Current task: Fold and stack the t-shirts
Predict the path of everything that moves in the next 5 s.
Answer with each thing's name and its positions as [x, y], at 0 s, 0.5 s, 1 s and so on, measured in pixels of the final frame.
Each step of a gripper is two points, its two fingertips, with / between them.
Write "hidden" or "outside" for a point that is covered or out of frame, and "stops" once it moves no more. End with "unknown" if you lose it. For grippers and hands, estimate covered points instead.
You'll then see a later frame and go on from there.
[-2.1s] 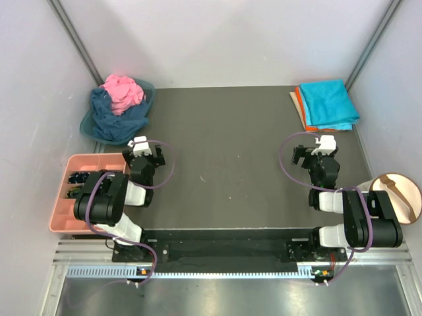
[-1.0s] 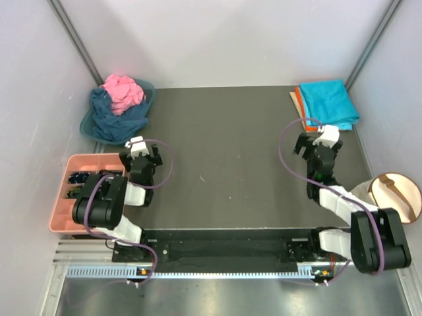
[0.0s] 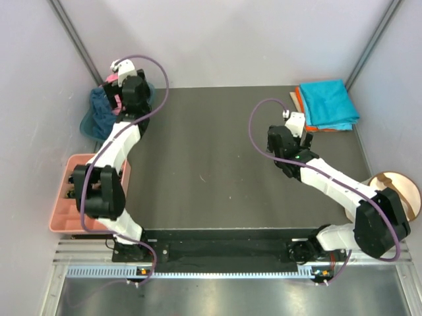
pink t-shirt: [123, 93] [123, 93] [123, 93] [123, 93] [123, 93] [123, 93] [126, 86] [142, 78] [171, 83] [177, 89] [179, 92]
teal plastic basket: [117, 112] [117, 112] [117, 112] [117, 112] [117, 112] [117, 112] [117, 112] [124, 115] [146, 122] [152, 126] [155, 128]
dark blue t-shirt: [117, 117] [117, 117] [117, 117] [117, 117] [117, 117] [117, 117] [118, 116] [125, 119] [144, 122] [151, 124] [153, 126]
robot's left gripper: [111, 94]/[134, 85] [93, 103]/[112, 96] [112, 100]/[130, 94] [121, 99]/[138, 94] [118, 97]/[129, 94] [124, 99]/[124, 99] [131, 82]/[131, 82] [141, 35]/[141, 35] [167, 13]/[167, 13] outside outside
robot's right gripper: [278, 142]/[302, 146] [274, 156]/[297, 158] [270, 157]/[294, 160] [267, 160]/[291, 162] [265, 163]/[288, 165] [265, 164]/[288, 166] [263, 166]/[285, 168] [262, 167]/[285, 169] [263, 167]/[285, 170] [261, 168]/[283, 171] [230, 157]/[250, 151]

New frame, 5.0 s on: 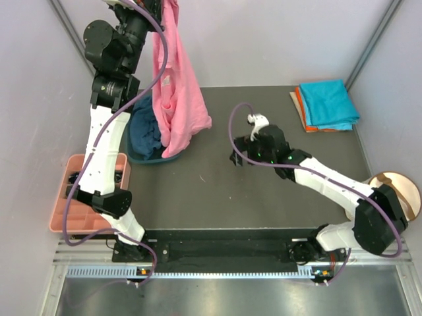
pink t-shirt: [179, 92] [175, 92] [171, 92] [169, 91] [183, 87] [234, 103] [245, 133] [254, 161] [250, 162] stops
teal plastic basket: [155, 128] [155, 128] [155, 128] [155, 128] [155, 128] [155, 128] [155, 128] [155, 128] [153, 126] [145, 118] [138, 112]
dark blue t-shirt: [153, 126] [153, 126] [153, 126] [153, 126] [153, 126] [159, 124] [157, 123] [154, 122] [152, 120] [146, 115] [139, 111]
robot's left gripper: outside outside outside [138, 2]/[138, 2] [135, 1]/[135, 1] [175, 22]/[175, 22] [219, 104]/[219, 104] [207, 141]/[227, 142] [199, 148]/[219, 148] [168, 139]/[186, 134] [179, 132]/[196, 129]
robot's right gripper: [230, 157]/[250, 151] [193, 134]/[208, 123] [169, 120]/[180, 109] [176, 113]/[176, 113] [215, 55]/[216, 54] [269, 70]/[269, 70] [276, 128]/[276, 128] [266, 157]/[290, 155] [265, 157]/[289, 155] [263, 159]/[287, 157] [260, 160]/[284, 158]

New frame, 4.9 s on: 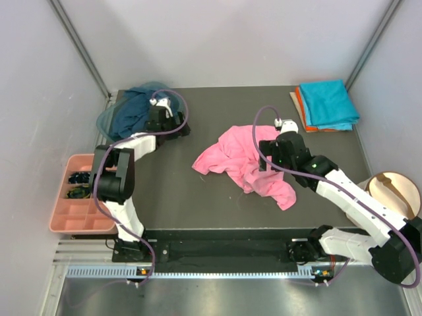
teal plastic basket: [139, 113] [135, 111] [119, 111] [115, 111] stops
dark blue t-shirt: [140, 113] [137, 108] [122, 105] stops
robot's left gripper: [173, 134]/[190, 129] [178, 118]/[195, 116] [153, 111]/[170, 106] [150, 104]/[166, 99] [148, 107]/[164, 101] [171, 112]/[191, 109] [186, 149]/[206, 148] [193, 156]/[213, 157] [194, 162]/[210, 163] [201, 160]/[201, 160] [197, 132]/[197, 132]
robot's right gripper: [260, 160]/[284, 158] [260, 160]/[284, 158] [260, 161]/[284, 158] [260, 161]/[284, 159] [258, 162]/[282, 160] [256, 163]/[279, 160] [257, 167]/[280, 166] [256, 171]/[279, 171] stops

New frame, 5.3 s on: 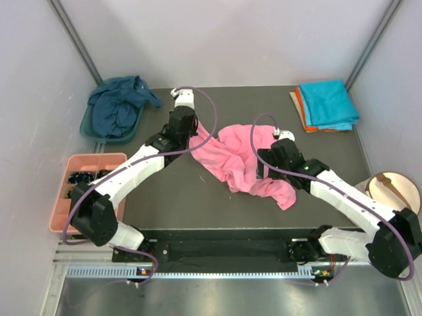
pink t-shirt: [244, 161] [235, 159] [229, 158] [229, 158] [229, 158] [229, 158] [229, 158] [225, 149] [221, 138] [223, 133] [219, 171]
robot's left gripper: [188, 121]/[188, 121] [161, 120]/[161, 120] [144, 117]/[144, 117] [145, 117]/[145, 117] [147, 117]/[147, 117] [148, 117]/[148, 117] [148, 119]/[148, 119] [150, 117]/[150, 117] [138, 71]/[138, 71] [111, 68]/[111, 68] [56, 107]/[56, 107]
robot's right gripper: [258, 170]/[281, 170] [258, 171]/[281, 170] [258, 171]/[281, 171] [264, 181]/[287, 182] [277, 194]/[300, 200] [283, 199]/[293, 203] [280, 200]/[287, 202] [281, 189]/[281, 189] [312, 111]/[312, 111] [337, 108]/[337, 108] [420, 123]/[420, 123]

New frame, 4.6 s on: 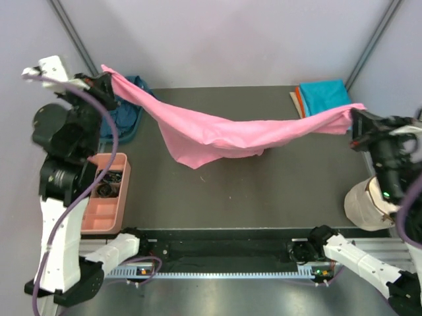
pink t-shirt: [223, 132] [218, 185] [206, 180] [224, 167] [225, 165] [226, 163] [231, 157] stops
robot's left gripper: [106, 72]/[106, 72] [26, 121]/[26, 121] [168, 65]/[168, 65] [189, 90]/[189, 90] [186, 84]/[186, 84] [183, 87]/[183, 87] [179, 86]/[179, 86] [164, 94]/[182, 91] [178, 102]/[199, 97] [168, 163]/[189, 159] [164, 170]/[185, 165]
robot's right gripper: [355, 107]/[356, 107] [420, 120]/[420, 120] [292, 105]/[292, 105] [289, 113]/[289, 113] [301, 109]/[301, 109] [307, 113]/[307, 113] [329, 117]/[329, 117] [325, 117]/[335, 124] [304, 116]/[317, 123] [293, 125]/[307, 132] [290, 128]/[305, 134]

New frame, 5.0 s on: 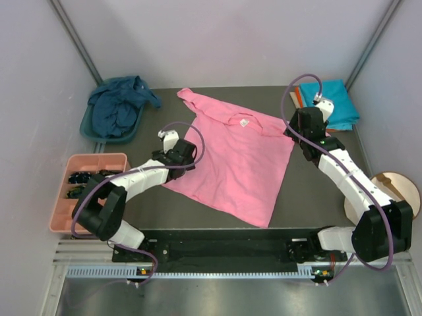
pink t-shirt: [232, 155] [232, 155] [234, 155] [221, 136] [217, 132] [216, 131] stops
robot's left gripper: [165, 169]/[185, 163] [168, 177]/[187, 170] [178, 170]/[178, 170] [161, 117]/[161, 117] [148, 101]/[159, 96] [153, 119]/[171, 110] [173, 143]/[193, 136] [163, 180]/[183, 172] [161, 183]/[179, 175] [172, 175]/[174, 173] [170, 174]/[170, 174]
robot's right gripper: [290, 128]/[305, 134] [289, 128]/[304, 134] [289, 128]/[303, 134] [287, 128]/[301, 134] [287, 129]/[301, 135] [284, 139]/[298, 145] [279, 150]/[293, 156] [273, 131]/[287, 137] [272, 132]/[287, 138] [272, 135]/[287, 141] [273, 136]/[289, 142]

